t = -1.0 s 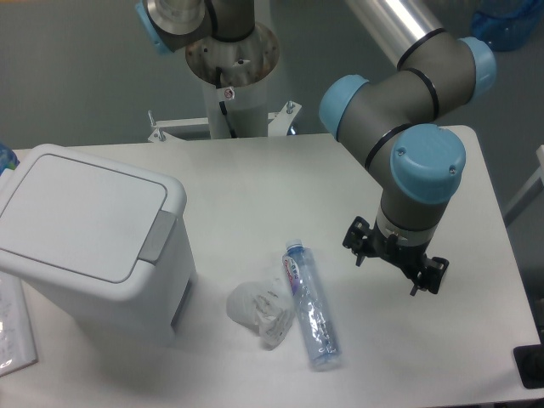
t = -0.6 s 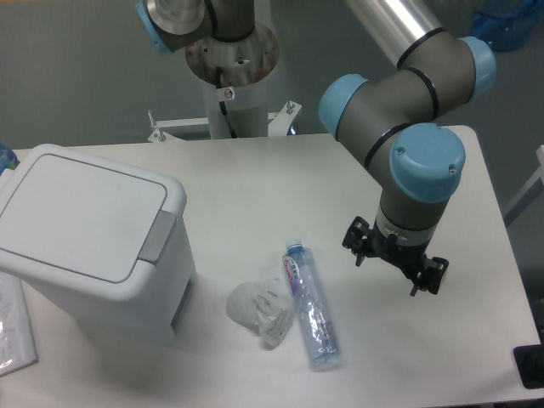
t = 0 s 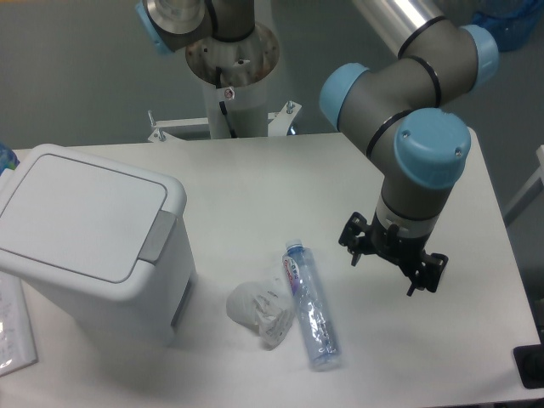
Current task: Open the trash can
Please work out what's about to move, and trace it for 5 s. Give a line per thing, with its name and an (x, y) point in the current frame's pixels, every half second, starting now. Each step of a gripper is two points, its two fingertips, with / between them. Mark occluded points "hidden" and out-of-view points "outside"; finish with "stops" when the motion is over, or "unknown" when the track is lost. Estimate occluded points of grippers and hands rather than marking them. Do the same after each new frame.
white trash can lid: (80, 218) (80, 218) (80, 218) (80, 218) (80, 218) (80, 218) (80, 218) (78, 213) (23, 167) stops
gripper: (412, 288)/(360, 261) (385, 295)/(328, 274) (330, 304)/(265, 290) (246, 266)/(181, 247) (223, 268)/(159, 248) (222, 267)/(160, 247) (222, 267)/(160, 247) (222, 268)/(161, 248) (225, 269)/(163, 249) (238, 268)/(175, 250) (311, 280)/(247, 266)

